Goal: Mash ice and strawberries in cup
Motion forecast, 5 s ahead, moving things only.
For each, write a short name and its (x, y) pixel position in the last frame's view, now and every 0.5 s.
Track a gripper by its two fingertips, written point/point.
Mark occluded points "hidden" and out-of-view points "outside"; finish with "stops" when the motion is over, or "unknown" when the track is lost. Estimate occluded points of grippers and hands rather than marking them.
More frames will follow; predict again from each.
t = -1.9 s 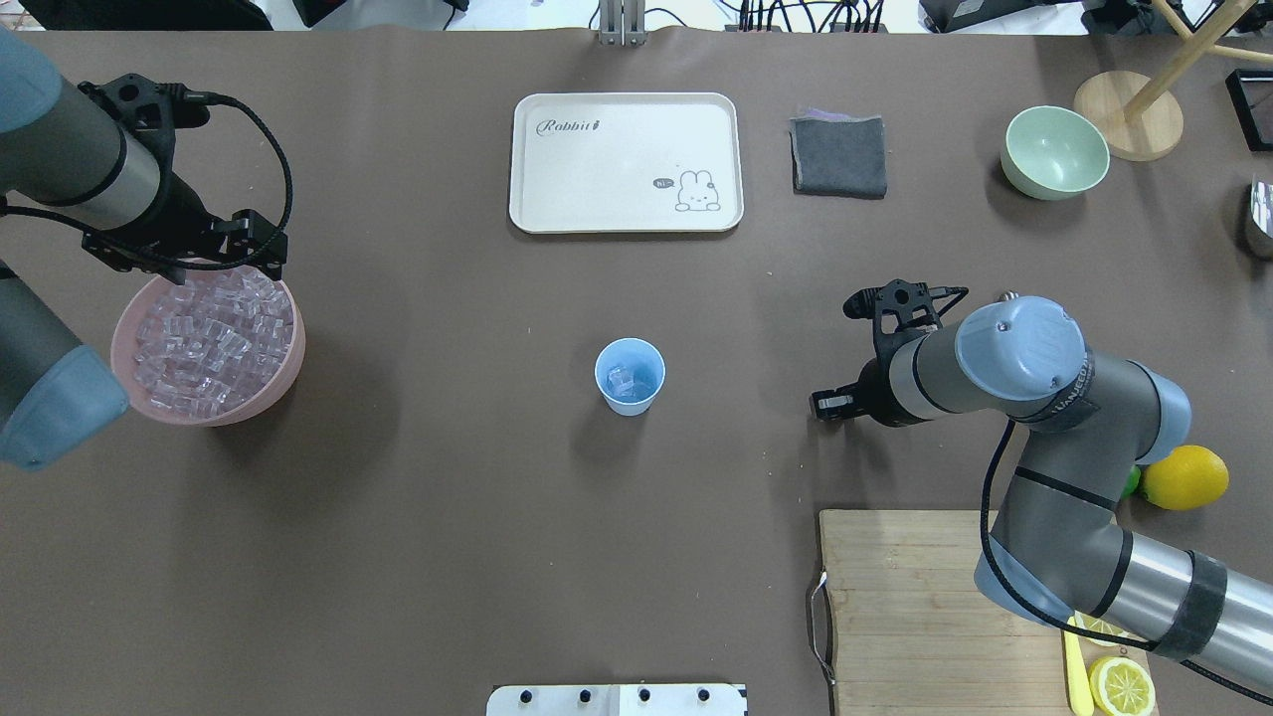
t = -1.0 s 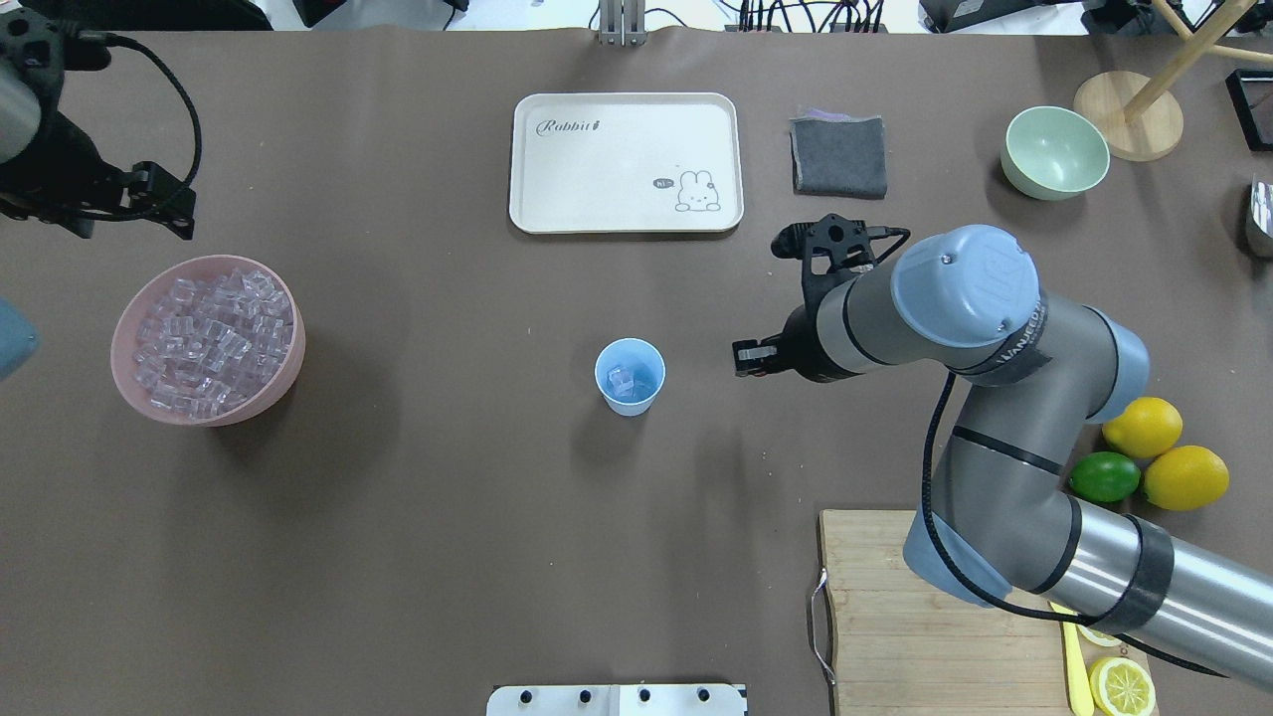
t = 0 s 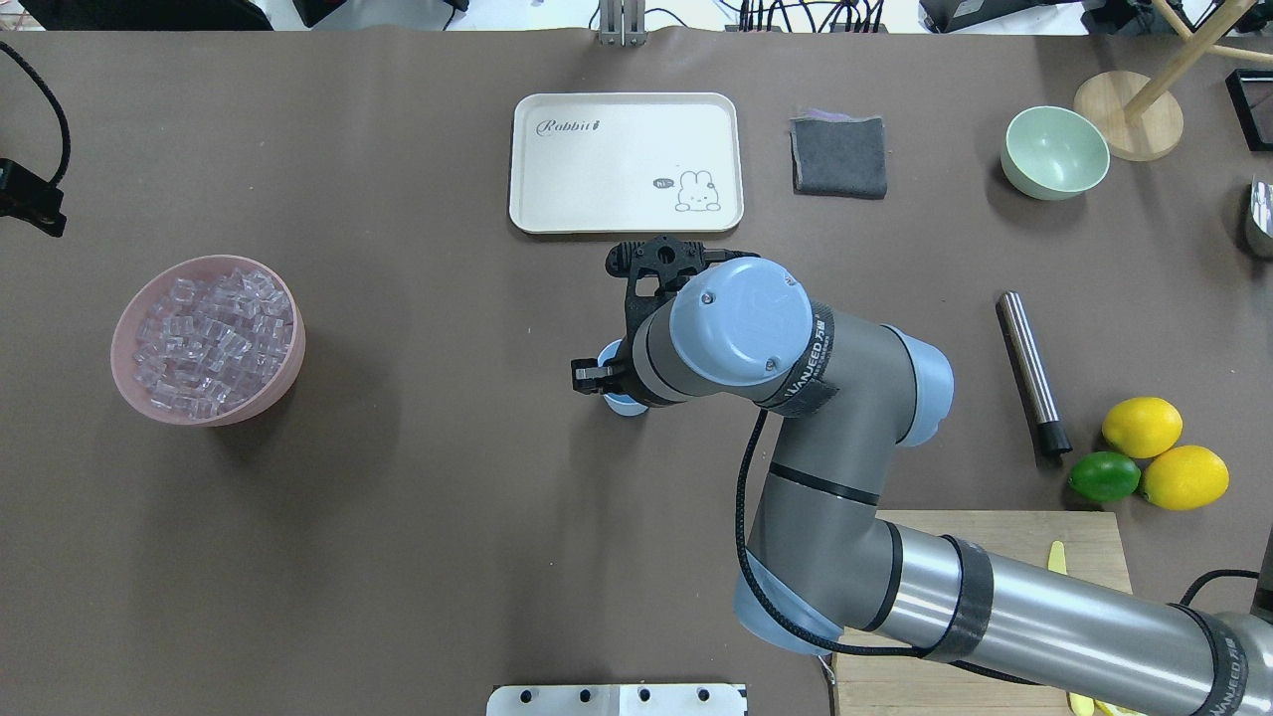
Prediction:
steel muddler with black tip: (1032, 372) (1032, 372) (1032, 372) (1032, 372) (1032, 372) (1032, 372) (1032, 372) (1035, 371) (1040, 370) (1021, 330) (877, 310)
robot's left gripper: outside/(56, 227) outside/(52, 231) outside/(56, 233) outside/(29, 231) outside outside outside outside outside outside outside
robot's right gripper: (602, 387)/(634, 385) (599, 379)/(631, 377) (593, 369)/(655, 367) (699, 321)/(778, 321) (891, 305)/(966, 298) (983, 321)/(1056, 309) (1003, 334)/(1069, 321) (990, 325)/(1035, 317) (999, 334)/(1024, 330) (993, 290)/(1012, 287) (869, 238)/(891, 235)

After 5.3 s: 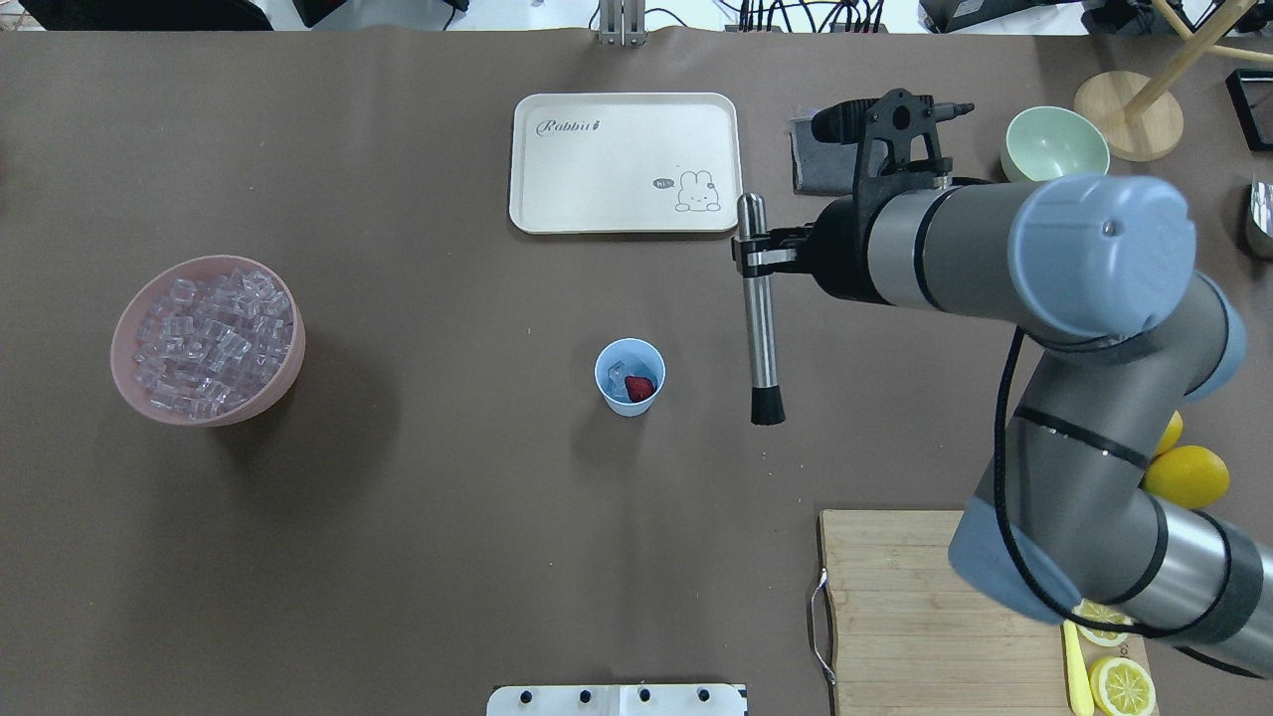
steel muddler with black tip: (760, 310) (649, 336) (623, 325) (624, 316) (626, 306) (628, 305) (625, 290) (624, 286) (628, 293) (632, 300) (635, 268)
robot's right gripper: (738, 249)/(762, 245) (623, 280)/(649, 274) (597, 261)/(623, 253) (603, 226)/(629, 219) (613, 232)/(637, 225) (611, 259)/(634, 252) (607, 249)/(631, 242) (611, 203)/(635, 196) (615, 243)/(638, 235) (613, 257)/(636, 249) (608, 237)/(632, 229)

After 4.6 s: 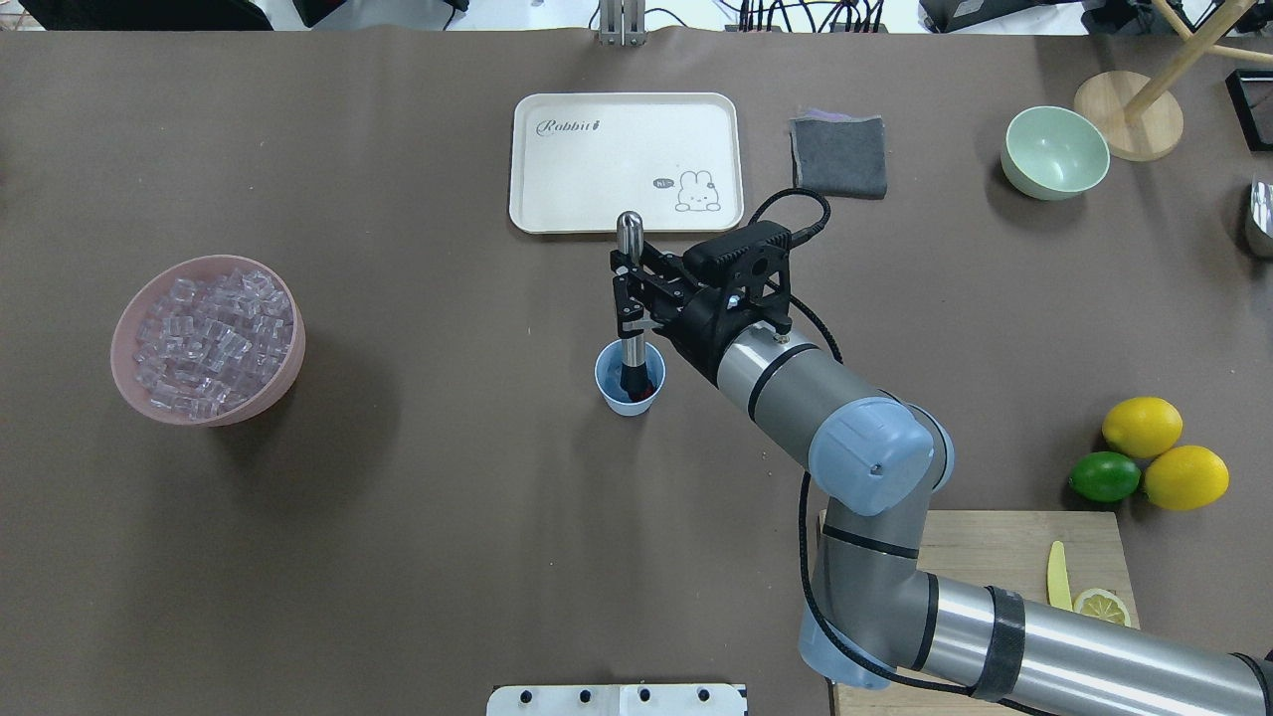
steel muddler with black tip: (633, 302) (636, 255) (687, 215) (863, 237) (1028, 295) (1049, 319) (1056, 340) (1028, 349) (1014, 350) stops
robot's right gripper: (613, 257)/(635, 249) (615, 212)/(638, 205) (712, 156)/(735, 150) (915, 200)/(936, 197) (996, 255)/(1018, 255) (1014, 289)/(1035, 288) (1030, 309)/(1050, 308) (1014, 297)/(1075, 295) (1056, 217)/(1126, 225) (1195, 159)/outside outside

